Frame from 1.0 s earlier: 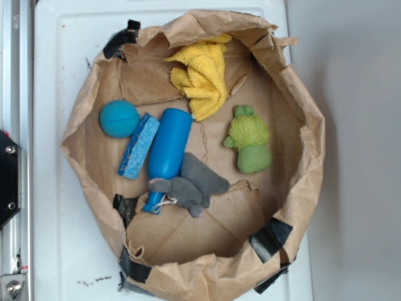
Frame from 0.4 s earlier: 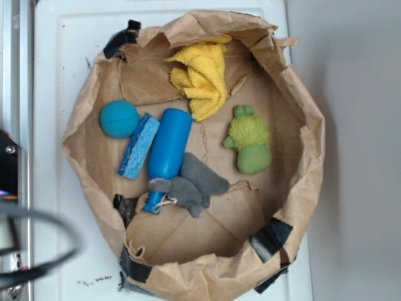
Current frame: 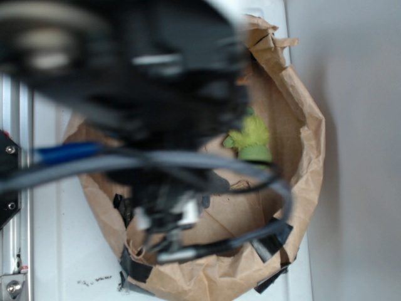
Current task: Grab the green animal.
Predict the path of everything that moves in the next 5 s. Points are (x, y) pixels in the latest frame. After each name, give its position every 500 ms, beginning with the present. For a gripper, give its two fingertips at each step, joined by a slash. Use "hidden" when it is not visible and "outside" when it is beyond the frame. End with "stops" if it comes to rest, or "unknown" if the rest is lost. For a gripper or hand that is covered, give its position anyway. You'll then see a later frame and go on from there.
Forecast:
green plush animal: (249, 139) (249, 139) (249, 139) (249, 139) (249, 139) (249, 139) (249, 139) (249, 139) (249, 139) (243, 150) (236, 157)
gray plush animal: (191, 184) (191, 184) (191, 184) (191, 184) (191, 184) (191, 184) (191, 184) (191, 184) (191, 184) (187, 194) (183, 200)
robot's right gripper: (174, 133)/(178, 228) (213, 129)/(210, 222) (231, 116)/(199, 191) (259, 113)/(216, 165) (265, 124)/(220, 170) (266, 124)/(221, 170) (248, 121)/(191, 154) (259, 119)/(210, 148) (267, 142)/(220, 166) (265, 155)/(216, 175) (253, 166)/(209, 182)

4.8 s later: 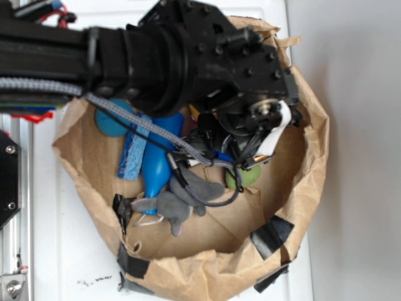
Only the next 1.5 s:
green plush animal: (237, 157) (233, 155) (228, 153) (224, 152)
gray plush animal: (182, 199) (185, 202) (187, 205) (189, 208)
robot's right gripper: (257, 165)/(207, 182) (248, 168)/(214, 180) (239, 168)/(209, 179) (227, 156)/(198, 175)

